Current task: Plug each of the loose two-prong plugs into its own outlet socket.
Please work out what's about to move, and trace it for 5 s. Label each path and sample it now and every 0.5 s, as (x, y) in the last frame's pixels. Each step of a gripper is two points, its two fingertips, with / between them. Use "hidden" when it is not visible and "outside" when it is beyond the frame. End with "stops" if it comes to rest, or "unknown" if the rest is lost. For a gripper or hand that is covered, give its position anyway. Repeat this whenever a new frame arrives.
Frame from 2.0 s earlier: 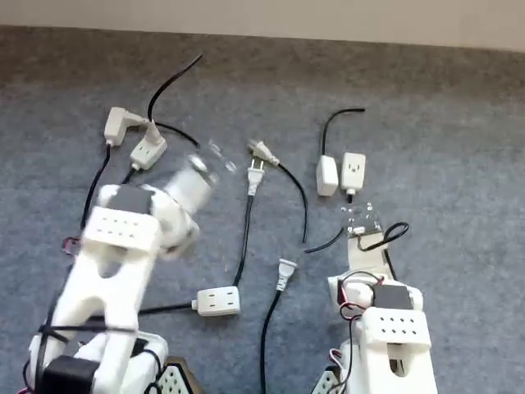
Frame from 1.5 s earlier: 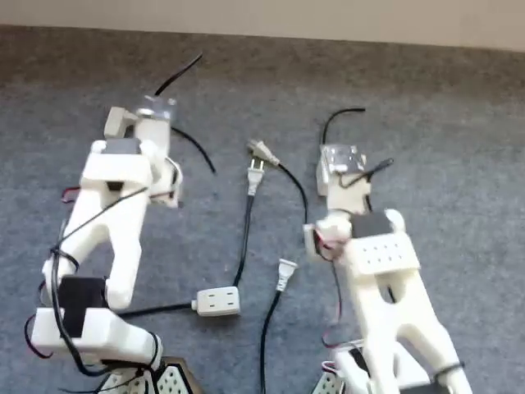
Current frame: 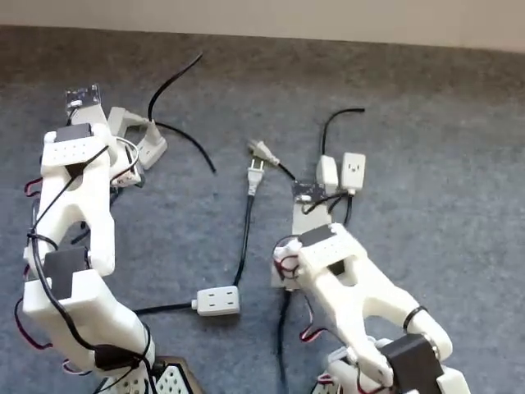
white two-prong plug with black cord: (286, 274) (322, 238) (314, 259) (307, 279) (307, 275) (307, 270) (288, 260) (257, 245) (247, 242) (241, 242) (232, 245)
left gripper: (116, 187)/(141, 182) (117, 187)/(143, 181) (119, 189)/(145, 184) (121, 190)/(148, 187) (122, 191)/(149, 187) (123, 191)/(151, 188) (138, 171)/(168, 173) (163, 138)/(194, 149) (168, 158)/(208, 170) (167, 190)/(218, 202) (166, 214)/(221, 225)
right gripper: (281, 273)/(297, 273) (316, 243)/(327, 233) (308, 264)/(320, 253) (301, 285)/(312, 273) (302, 281)/(312, 269) (302, 278)/(313, 266) (285, 268)/(296, 256) (255, 253)/(266, 242) (245, 250)/(256, 239) (239, 250)/(250, 238) (230, 254)/(241, 242)

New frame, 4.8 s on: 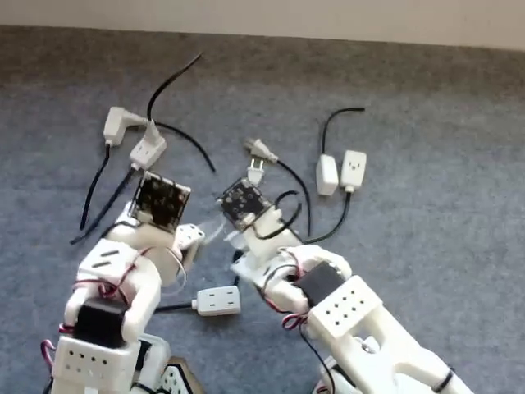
white two-prong plug with black cord: (238, 241) (223, 250) (222, 239) (235, 231) (243, 266) (241, 288) (227, 290) (226, 283) (225, 284) (224, 286) (221, 286)
left gripper: (167, 210)/(225, 222) (164, 220)/(216, 230) (154, 215)/(209, 214) (162, 217)/(217, 222) (136, 191)/(198, 195) (92, 170)/(157, 171) (30, 167)/(90, 158) (18, 181)/(77, 170) (20, 182)/(79, 172) (17, 183)/(76, 173) (13, 185)/(71, 174)
right gripper: (235, 250)/(247, 238) (221, 259)/(231, 247) (220, 248)/(231, 236) (231, 240)/(243, 227) (241, 274)/(250, 261) (241, 296)/(246, 282) (228, 298)/(229, 283) (227, 291)/(227, 276) (227, 290)/(227, 276) (225, 293)/(224, 278) (223, 293)/(222, 278)

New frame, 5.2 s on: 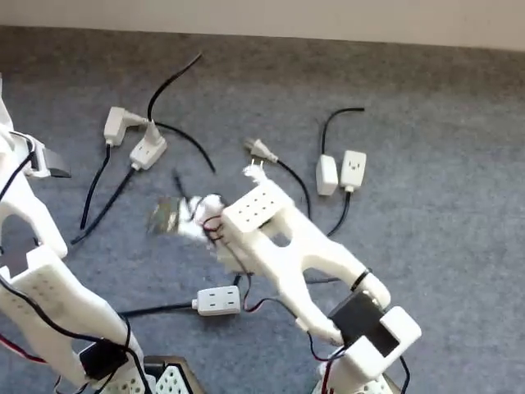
white two-prong plug with black cord: (231, 267) (258, 270) (271, 280) (270, 279) (274, 282) (272, 284) (263, 283) (263, 281) (260, 273) (242, 241) (221, 221)
left gripper: (13, 185)/(71, 175) (23, 184)/(81, 176) (27, 188)/(82, 180) (12, 194)/(60, 183) (0, 199)/(43, 185) (0, 200)/(45, 186) (0, 201)/(52, 187) (1, 202)/(55, 189) (5, 201)/(61, 190) (33, 189)/(93, 181) (95, 169)/(163, 168)
right gripper: (231, 274)/(233, 259) (262, 279)/(268, 263) (279, 291)/(284, 272) (277, 290)/(282, 271) (274, 290)/(280, 274) (272, 290)/(277, 276) (262, 290)/(268, 275) (262, 288)/(268, 274) (258, 280)/(265, 266) (240, 248)/(249, 236) (219, 231)/(229, 218)

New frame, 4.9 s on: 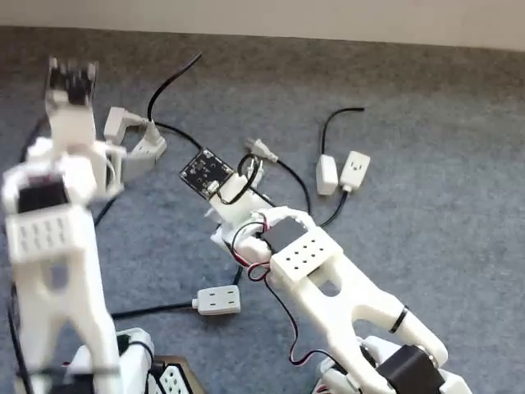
white two-prong plug with black cord: (221, 218) (218, 233) (216, 248) (226, 244) (241, 257) (235, 266) (223, 272) (223, 290) stops
left gripper: (89, 163)/(157, 159) (122, 195)/(187, 203) (148, 221)/(209, 236) (150, 221)/(209, 235) (125, 196)/(193, 203) (80, 172)/(150, 172) (40, 176)/(107, 171) (7, 201)/(75, 191) stops
right gripper: (220, 227)/(230, 214) (216, 244)/(227, 231) (215, 258)/(225, 245) (224, 254)/(235, 241) (238, 265)/(248, 252) (234, 273)/(240, 259) (224, 278)/(226, 263) (225, 296)/(223, 282) stops

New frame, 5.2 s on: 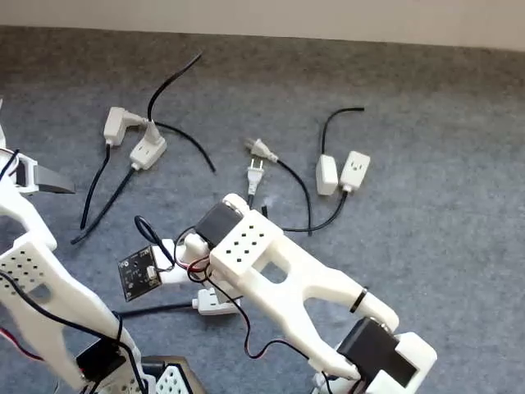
white two-prong plug with black cord: (226, 288) (226, 290) (225, 295) (226, 296) (227, 296) (227, 296) (227, 296) (227, 296) (227, 291) (228, 282) (228, 275)
white two-outlet socket with black cord: (217, 301) (218, 301) (217, 301) (216, 301) (217, 301) (217, 301) (217, 301) (217, 301) (217, 296) (218, 287) (219, 280)
white two-prong plug with black cord: (255, 177) (255, 177) (255, 177) (255, 177) (255, 177) (255, 177) (255, 177) (255, 177) (256, 174) (256, 167) (257, 163)
left gripper: (7, 201)/(75, 191) (7, 201)/(75, 191) (7, 201)/(76, 191) (7, 201)/(76, 191) (19, 192)/(87, 185) (63, 193)/(119, 198) (128, 230)/(159, 253) (192, 266)/(199, 308) (217, 278)/(214, 329) (216, 273)/(213, 327) (214, 267)/(211, 321)
right gripper: (227, 295)/(226, 280) (228, 296)/(226, 282) (226, 301)/(225, 286) (223, 302)/(223, 284) (223, 250)/(230, 228) (246, 186)/(262, 169) (291, 216)/(307, 205) (336, 247)/(351, 242) (354, 260)/(369, 256) stops

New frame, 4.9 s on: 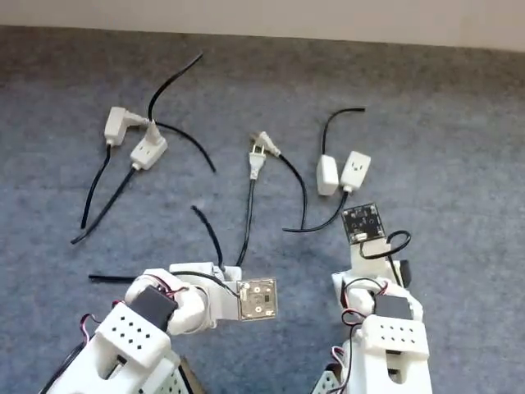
white two-prong plug with black cord: (228, 275) (229, 276) (229, 276) (230, 272) (209, 243) (142, 191) (77, 162) (56, 159) (56, 159) hidden hidden
white two-outlet socket with black cord: (219, 280) (219, 280) (219, 280) (220, 277) (199, 249) (134, 200) (73, 173) (55, 169) stops
left gripper: (215, 269)/(212, 325) (211, 260)/(209, 306) (209, 256)/(209, 293) (211, 260)/(214, 291) (190, 238)/(199, 265) (122, 193)/(140, 215) (60, 168)/(87, 186) (43, 165)/(73, 183) (41, 162)/(81, 184) (46, 151)/(91, 173) (57, 138)/(101, 155)
right gripper: (354, 260)/(369, 257) (354, 260)/(369, 257) (352, 262)/(367, 258) (350, 263)/(365, 259) (350, 263)/(365, 259) (350, 263)/(365, 259) (350, 263)/(365, 259) (350, 263)/(365, 259) (350, 263)/(365, 259) (363, 259)/(378, 257) (384, 253)/(400, 252)

